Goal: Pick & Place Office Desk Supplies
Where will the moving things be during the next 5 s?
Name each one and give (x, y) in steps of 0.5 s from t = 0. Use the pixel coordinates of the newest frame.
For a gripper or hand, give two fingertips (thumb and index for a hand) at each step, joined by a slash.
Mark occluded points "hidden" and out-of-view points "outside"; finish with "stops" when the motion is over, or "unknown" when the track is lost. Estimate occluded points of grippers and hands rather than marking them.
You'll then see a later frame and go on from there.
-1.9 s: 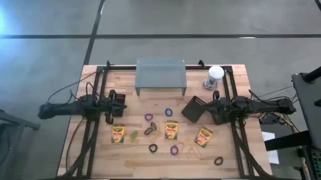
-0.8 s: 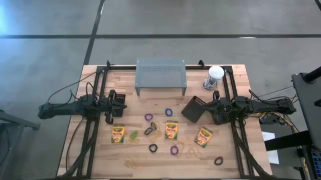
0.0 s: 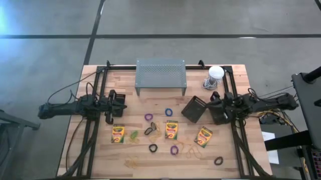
black plastic basket: (194, 109) (194, 109) (194, 109) (195, 109) (195, 110) (194, 112) (179, 111) (163, 91) (169, 82) (174, 74) (174, 69)
hand on the right: outside outside outside outside outside outside outside outside outside (191, 178)/(190, 170) (189, 176)/(186, 165)
robot's right gripper: (205, 107)/(204, 106) (191, 113)/(191, 111) (191, 117)/(189, 111) (186, 112)/(183, 107) (187, 112)/(185, 109) (186, 111)/(186, 111) (172, 111)/(172, 110) (160, 69)/(160, 68) (171, 59)/(171, 59) (171, 62)/(171, 62) (168, 62)/(168, 61)

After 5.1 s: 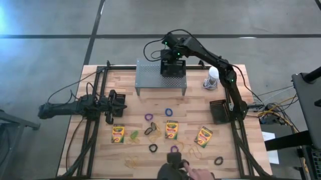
black plastic basket: (173, 69) (173, 69) (173, 68) (173, 67) (170, 64) stops
hand on the right: (189, 175)/(185, 163) (188, 179)/(189, 174) outside outside outside (190, 179)/(191, 175) (189, 179)/(191, 176) outside outside outside outside
robot's right gripper: (167, 62)/(167, 59) (168, 63)/(168, 58) (173, 78)/(173, 74) (172, 74)/(172, 74) (170, 70)/(170, 70) (170, 70)/(170, 68) (168, 71)/(169, 66) (186, 90)/(188, 86) (206, 109)/(211, 106) (210, 113)/(213, 111) (209, 113)/(210, 113)

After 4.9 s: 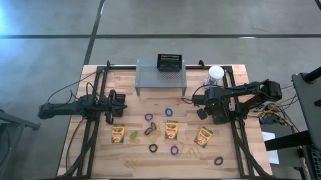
black plastic basket: (220, 111) (203, 97) (176, 79) (169, 76) stops
robot's left gripper: (127, 106)/(127, 107) (127, 106)/(127, 107) (127, 106)/(127, 107) (127, 106)/(127, 107) (127, 106)/(127, 107) (127, 106)/(127, 107) (127, 106)/(127, 107) (127, 106)/(127, 106) (126, 104)/(126, 104) (123, 107)/(123, 107) (112, 105)/(115, 107)
robot's right gripper: (210, 113)/(212, 113) (195, 106)/(195, 106) (173, 88)/(173, 88) (167, 86)/(167, 86) (170, 87)/(170, 86) (169, 88)/(169, 87) (170, 86)/(170, 82) (167, 87)/(167, 83) (161, 104)/(162, 102) (163, 111)/(163, 110) (163, 112)/(164, 110)

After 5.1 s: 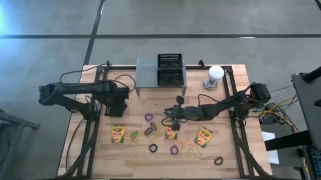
black plastic basket: (115, 105) (115, 105) (115, 105) (116, 105) (116, 105) (116, 105) (118, 106) (121, 103) (129, 92) (136, 82) (140, 78)
robot's left gripper: (110, 105)/(114, 107) (105, 103)/(111, 104) (107, 104)/(112, 105) (106, 106)/(110, 106) (105, 103)/(110, 104) (106, 104)/(111, 105) (110, 104)/(112, 105) (110, 106)/(110, 106) (114, 105)/(114, 105) (127, 81)/(128, 81) (136, 71)/(136, 71)
robot's right gripper: (164, 112)/(164, 110) (164, 116)/(164, 115) (164, 117)/(164, 115) (164, 117)/(164, 115) (164, 117)/(164, 115) (164, 117)/(164, 116) (164, 118)/(165, 117) (166, 120)/(166, 119) stops

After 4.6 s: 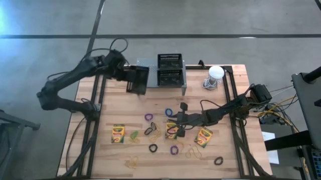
black plastic basket: (137, 80) (141, 77) (144, 74) (147, 71) stops
blue hair tie: (169, 112) (169, 112) (169, 112) (169, 112) (169, 112) (169, 112) (169, 112) hidden hidden (153, 117) (150, 117)
robot's left gripper: (130, 78)/(130, 78) (137, 70)/(137, 70) (139, 69)/(139, 69) (138, 69)/(140, 69) (134, 66)/(136, 66) (143, 96)/(144, 98) (146, 113)/(146, 115) (145, 110)/(145, 112) (147, 110)/(147, 114) (149, 112)/(148, 120) (152, 113)/(151, 120)
robot's right gripper: (168, 119)/(168, 118) (167, 119)/(167, 118) (167, 120)/(168, 118) (168, 123)/(168, 121) (168, 121)/(168, 120) (170, 119)/(171, 116) (163, 117)/(165, 113) (167, 118)/(168, 115) (165, 118)/(165, 118) (154, 118)/(154, 118) (152, 119)/(152, 119)

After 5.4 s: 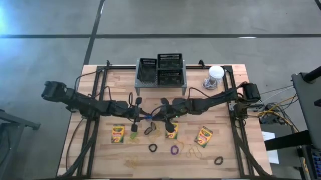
blue hair tie: (149, 117) (148, 98) (148, 81) (149, 65) (147, 68) stops
robot's left gripper: (152, 117)/(151, 118) (147, 109)/(147, 110) (143, 65)/(144, 66) (146, 66)/(147, 67) (145, 64)/(147, 67) (144, 61)/(146, 65) (154, 105)/(154, 110) (157, 126)/(157, 130) (167, 132)/(167, 132) (163, 133)/(163, 133) (166, 132)/(166, 133)
robot's right gripper: (153, 120)/(152, 119) (157, 115)/(157, 112) (161, 118)/(161, 116) (161, 118)/(161, 116) (161, 117)/(161, 115) (161, 117)/(161, 115) (173, 121)/(174, 118) (181, 130)/(184, 126) (181, 130)/(184, 127) (177, 131)/(181, 129) (176, 131)/(180, 129)

